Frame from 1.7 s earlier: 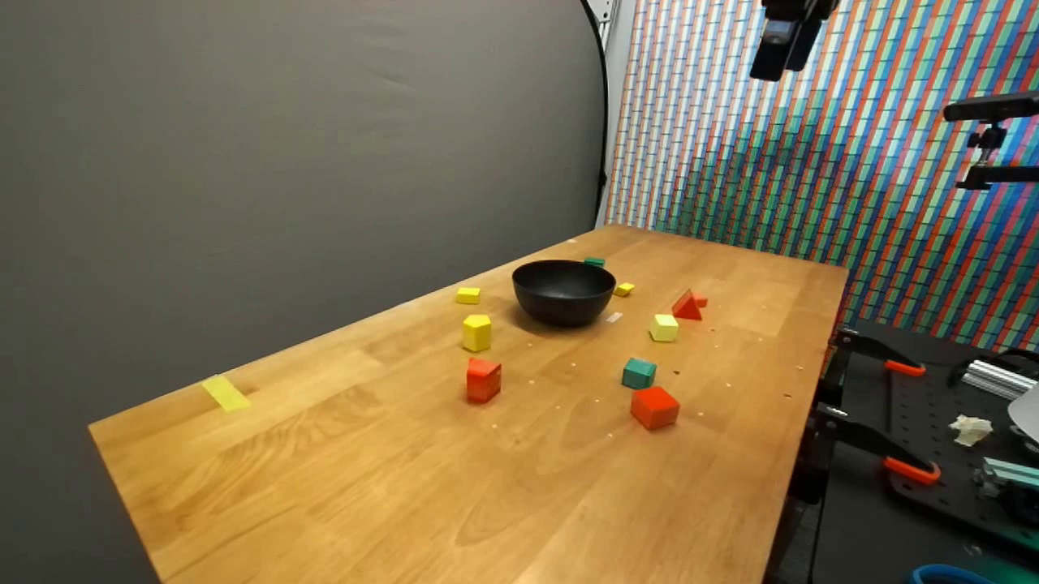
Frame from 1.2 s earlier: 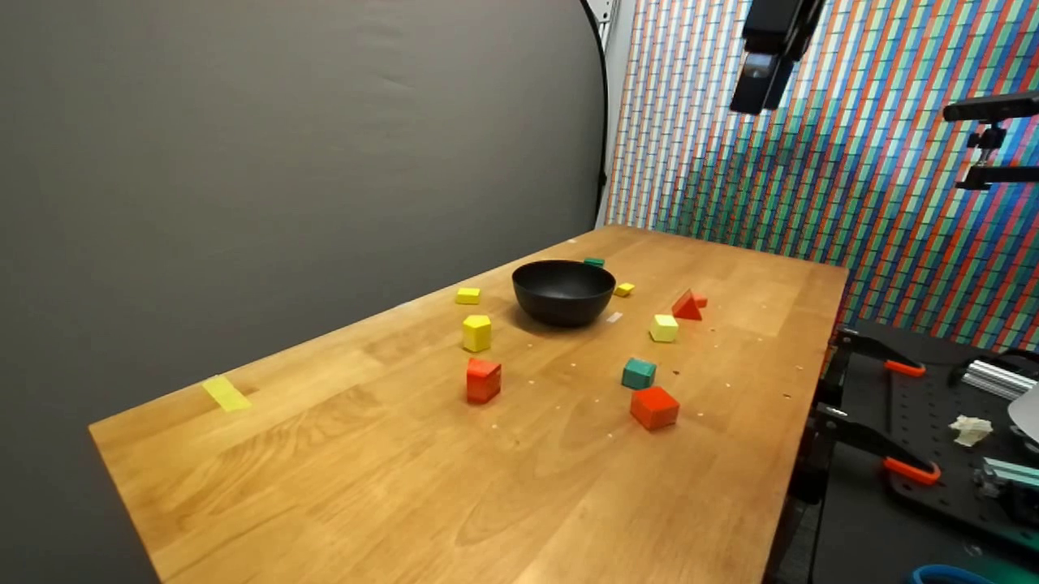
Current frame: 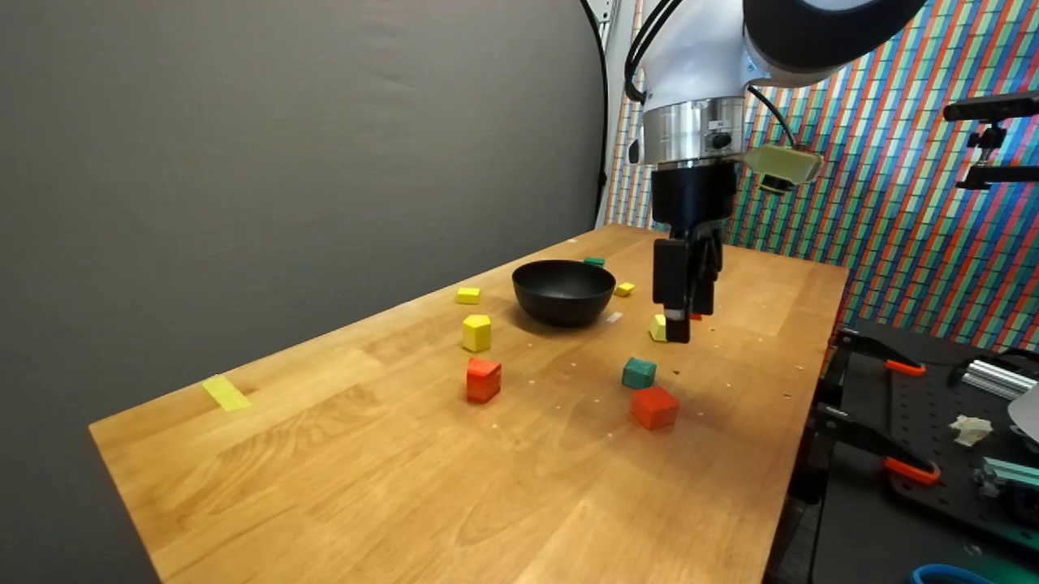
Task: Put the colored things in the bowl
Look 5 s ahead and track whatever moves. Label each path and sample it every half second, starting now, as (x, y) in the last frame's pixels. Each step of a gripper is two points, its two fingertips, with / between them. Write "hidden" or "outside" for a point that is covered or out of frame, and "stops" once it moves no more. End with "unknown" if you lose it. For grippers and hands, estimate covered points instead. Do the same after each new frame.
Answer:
teal cube block: (638, 373) (638, 373) (638, 373) (640, 367) (621, 304) (605, 248) (577, 278) (561, 299) stops
gripper: (700, 314)/(679, 340) (682, 354)/(656, 380) (652, 366)/(625, 388) (647, 374)/(633, 384) (628, 319)/(614, 327) (612, 250)/(596, 256) (590, 279)/(569, 286) (618, 266)/(581, 278) (713, 330)/(677, 344) (718, 343)/(683, 359) (688, 369)/(651, 388)

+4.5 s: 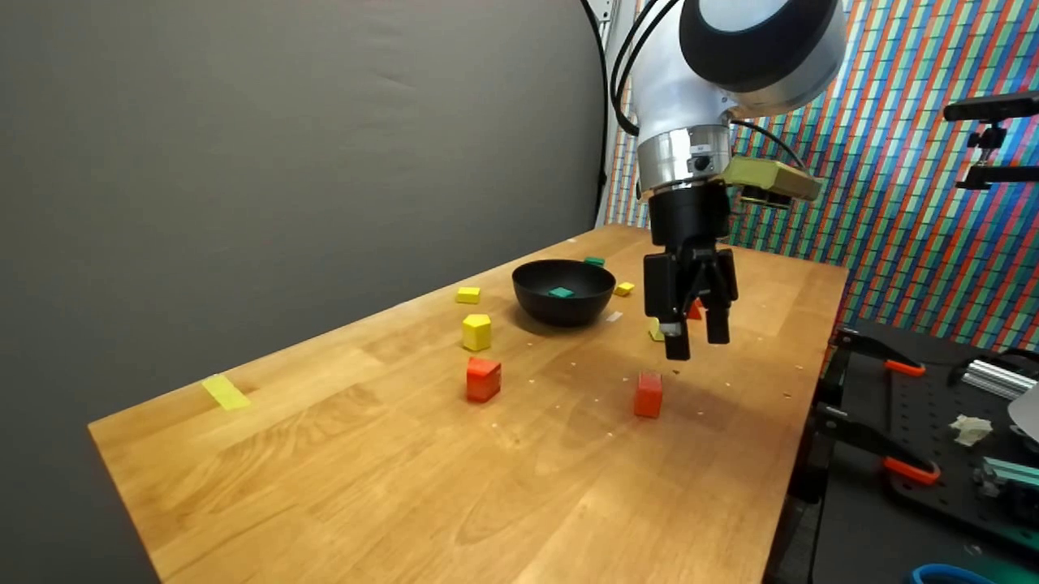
red rectangular block: (648, 394) (644, 390) (640, 386) (636, 383) (636, 383) (636, 383) (636, 383) (636, 383) (632, 381) (614, 355) (596, 293)
gripper: (716, 344)/(681, 360) (687, 371)/(650, 390) (684, 407)/(665, 421) (665, 387)/(660, 391) (661, 346)/(641, 359) (693, 336)/(657, 353) (650, 356)/(600, 363) (668, 371)/(620, 381) (664, 393)/(634, 402) (631, 381)/(614, 386) (610, 298)/(595, 304)

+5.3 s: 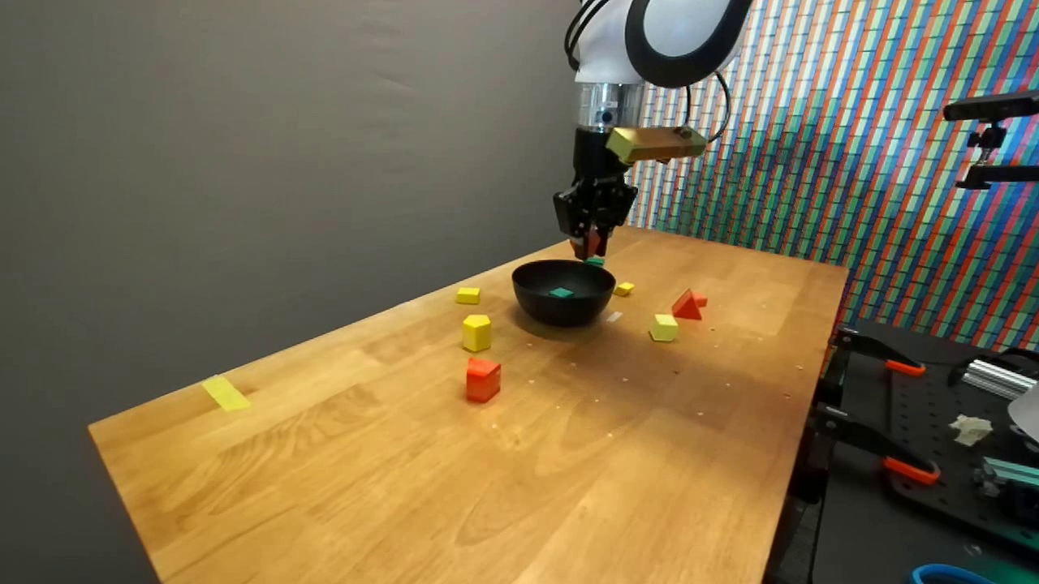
red rectangular block: (586, 243) (550, 284) stops
red cube block: (484, 380) (484, 380) (484, 380) (484, 380) (484, 380) (484, 380) (484, 380) (483, 364) (497, 309) (549, 234) (578, 245)
gripper: (598, 255)/(582, 260) (576, 267)/(555, 272) (574, 215)/(547, 231) (562, 194)/(539, 216) (515, 261)/(492, 289) (478, 316)/(461, 350) (474, 351)/(462, 388) (479, 377)/(473, 398) (484, 307)/(476, 319) (559, 225)/(548, 234) (581, 229)/(564, 244)

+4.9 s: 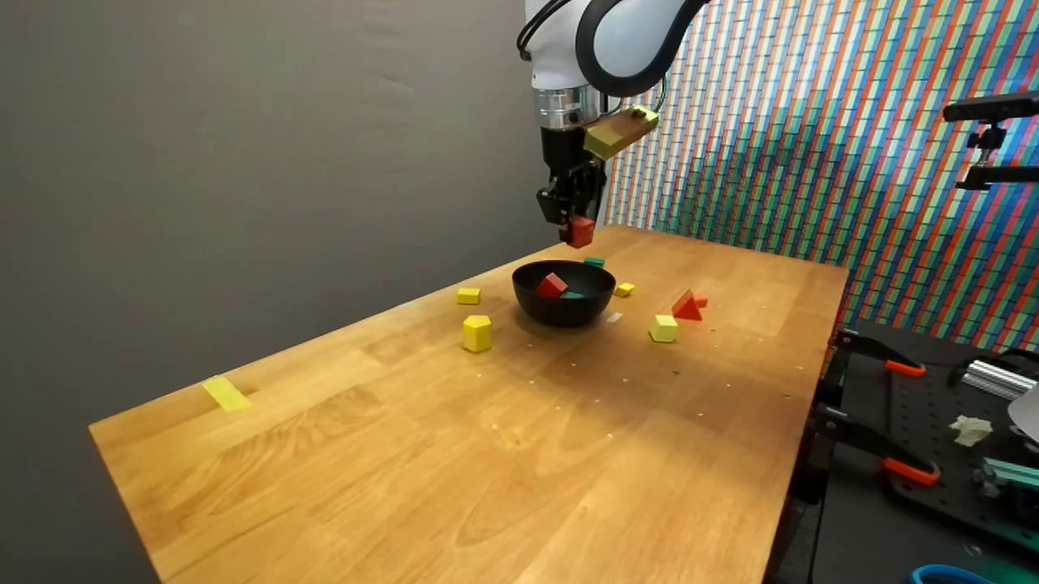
red cube block: (578, 232) (578, 281) stops
yellow pentagonal block: (477, 333) (477, 333) (477, 333) (477, 333) (477, 333) (478, 332) (484, 325) (520, 302) (557, 279) (566, 282) (571, 284)
gripper: (580, 229)/(567, 240) (565, 215)/(539, 240) (518, 238)/(501, 264) (493, 240)/(477, 262) (504, 277)/(490, 303) (494, 307)/(480, 334) (486, 323)/(477, 338) (505, 270)/(494, 282) (574, 232)/(560, 242) (550, 217)/(519, 234) (533, 206)/(507, 226)

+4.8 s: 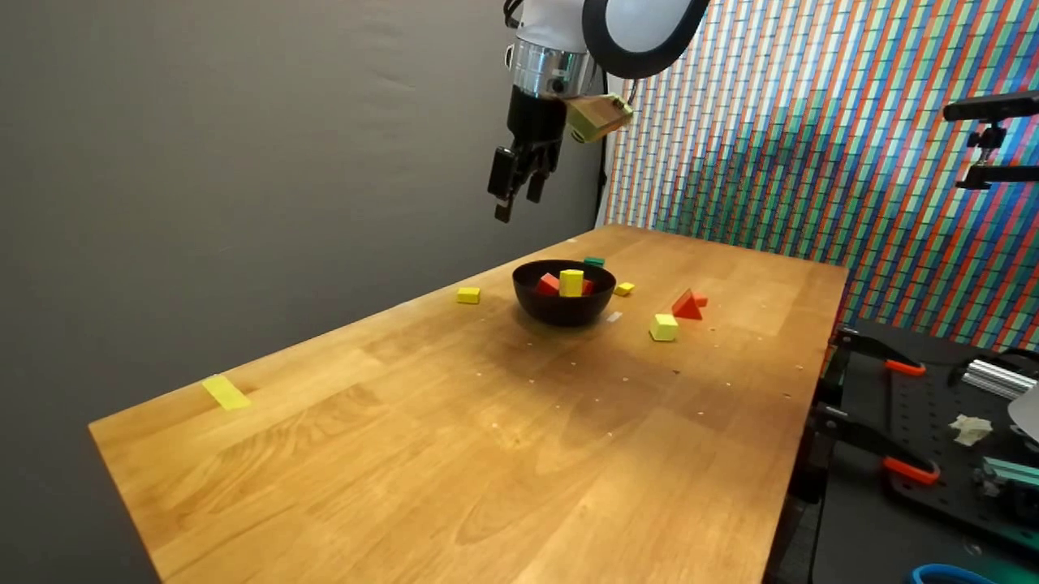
yellow rectangular block: (468, 295) (468, 295) (468, 295) (468, 295) (468, 295) (468, 295) (462, 287) (486, 238) (520, 245) (556, 268) (563, 273)
gripper: (531, 202)/(503, 220) (526, 210)/(512, 234) (517, 213)/(507, 237) (495, 235)/(486, 259) (483, 268)/(480, 291) (473, 288)/(470, 305) (469, 289)/(465, 298) (483, 228)/(477, 238) (557, 252)/(549, 261) (597, 246)/(575, 262) (646, 214)/(610, 226)

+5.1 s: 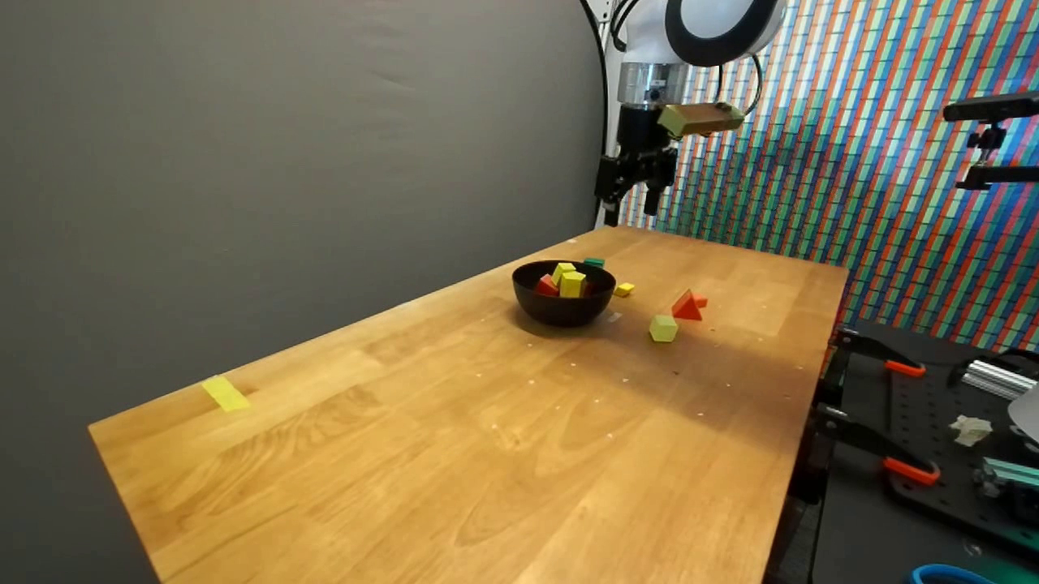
dark teal block: (594, 266) (594, 266) (594, 266) (594, 266) (594, 266) (594, 266) (594, 266) (588, 260) (567, 233) (560, 238) (553, 278)
gripper: (648, 214)/(612, 225) (623, 232)/(583, 242) (619, 226)/(578, 233) (606, 223)/(573, 232) (601, 214)/(574, 220) (610, 230)/(587, 247) (614, 265)/(594, 276) (606, 266)/(597, 270) (580, 228)/(572, 232) (576, 241)/(569, 243) (590, 252)/(577, 254)

